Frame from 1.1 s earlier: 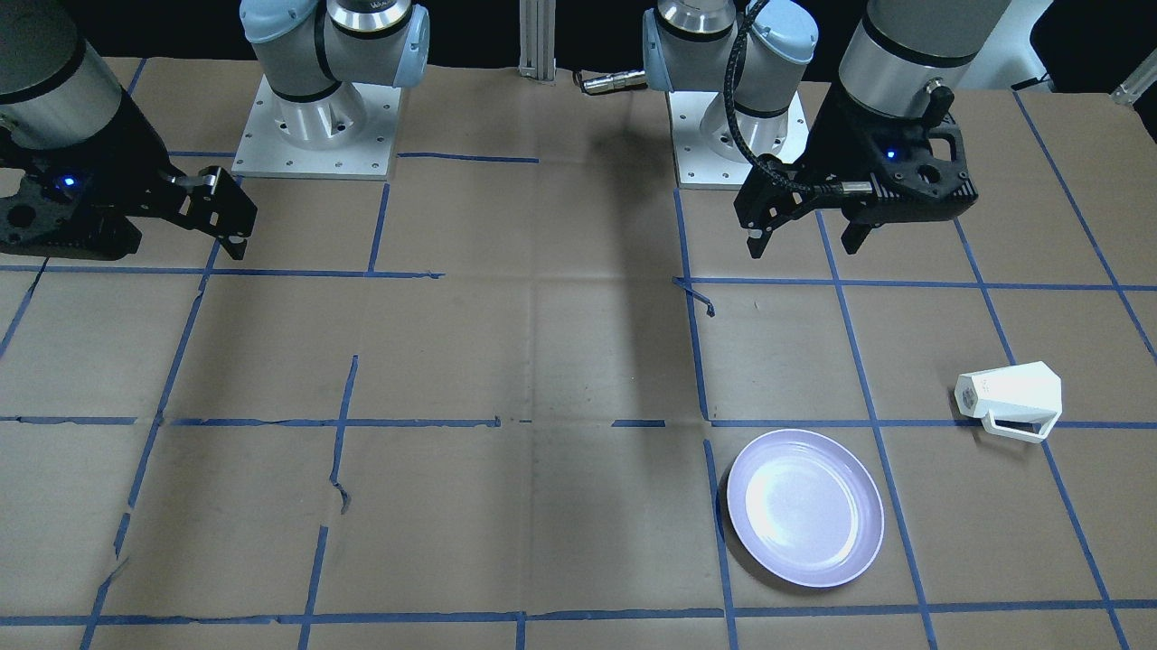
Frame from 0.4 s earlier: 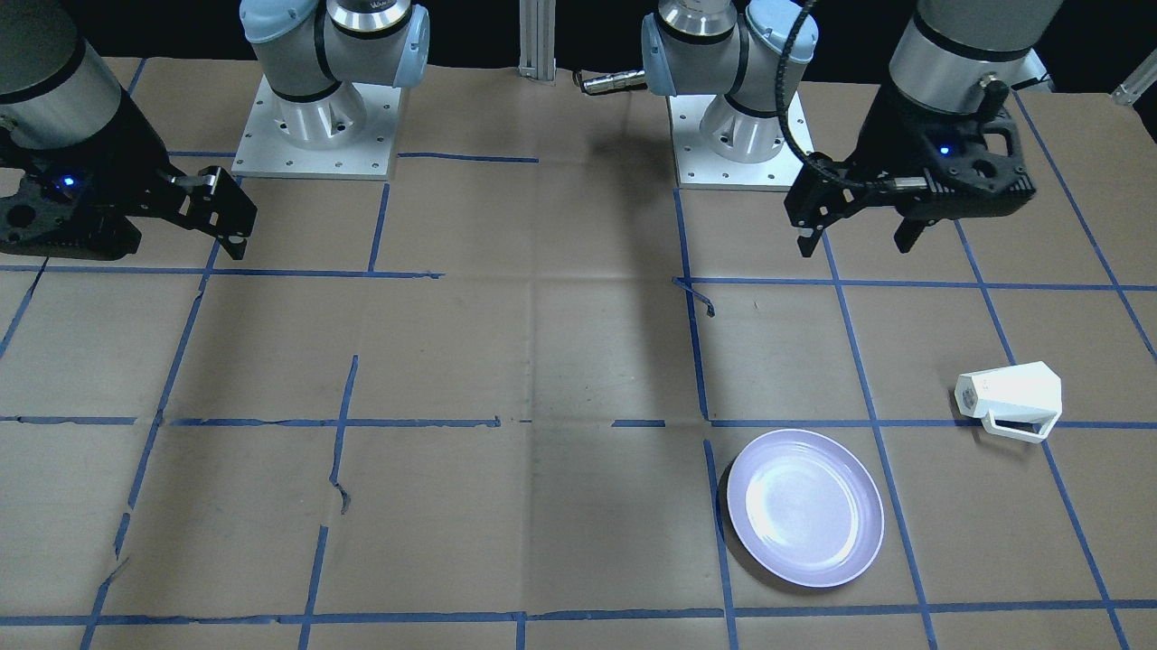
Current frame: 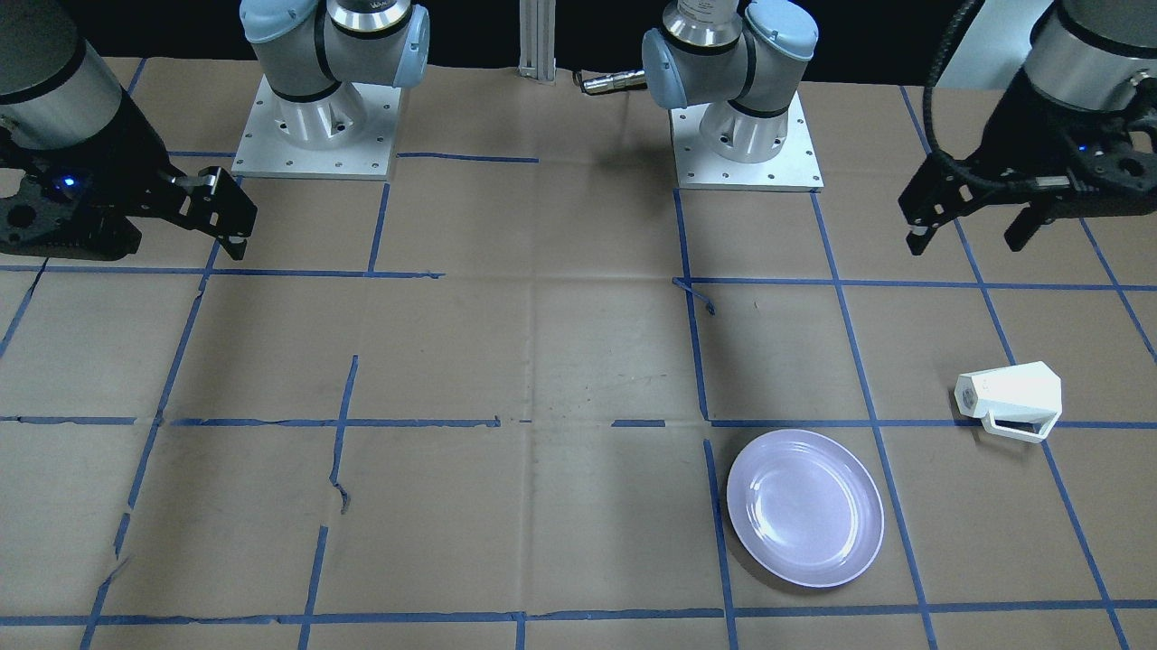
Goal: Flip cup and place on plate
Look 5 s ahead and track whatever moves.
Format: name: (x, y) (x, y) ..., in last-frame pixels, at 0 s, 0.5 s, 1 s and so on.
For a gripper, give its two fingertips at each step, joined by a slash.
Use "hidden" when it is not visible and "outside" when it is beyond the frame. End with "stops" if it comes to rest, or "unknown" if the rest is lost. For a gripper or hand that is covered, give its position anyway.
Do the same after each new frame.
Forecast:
white faceted cup: (1011, 397) (1011, 397) (1011, 397) (1011, 397) (1013, 395) (1016, 393) (1018, 391) (1023, 381) (953, 418) (884, 456) (825, 485)
robot's left gripper: (1002, 247)/(911, 251) (1114, 253)/(1029, 244) (1147, 280)/(1078, 261) (1136, 333)/(1091, 313) (1095, 387)/(1064, 365) (1039, 392)/(1023, 372) (1036, 377)/(1031, 371) (1034, 362)/(1029, 358) (958, 382)/(950, 379) (859, 433)/(850, 431) (802, 468)/(794, 467)

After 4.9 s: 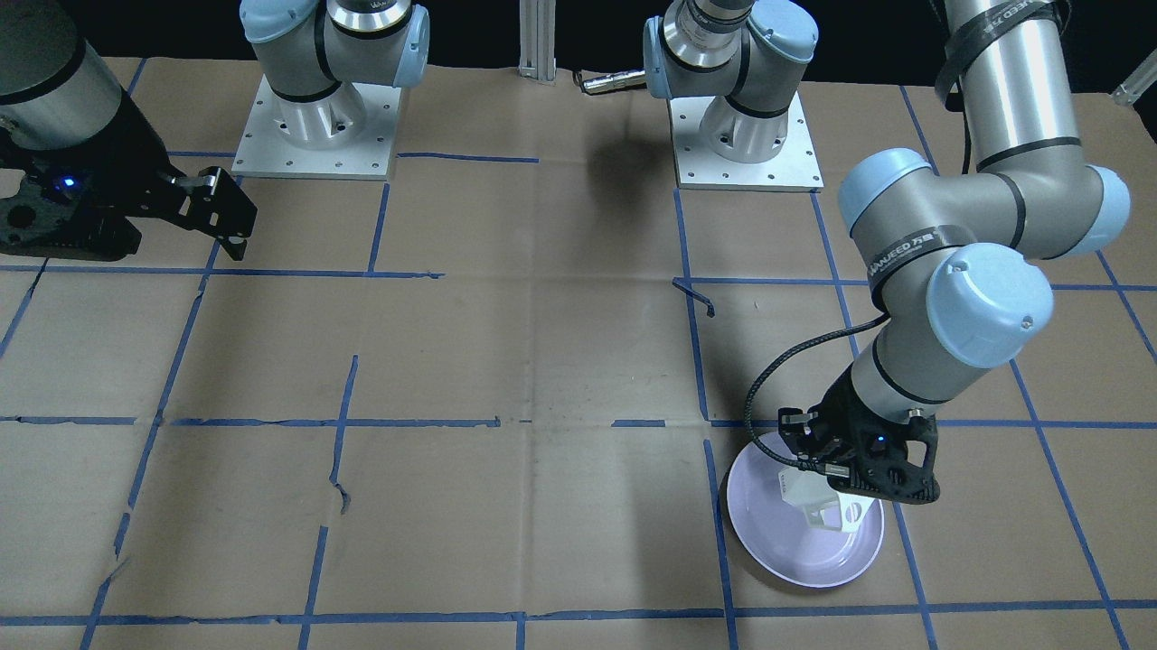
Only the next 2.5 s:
robot's left gripper: (811, 463)/(803, 462) (789, 470)/(782, 469) (799, 470)/(790, 469) (821, 476)/(764, 468) (815, 401)/(731, 392) (815, 288)/(726, 279)

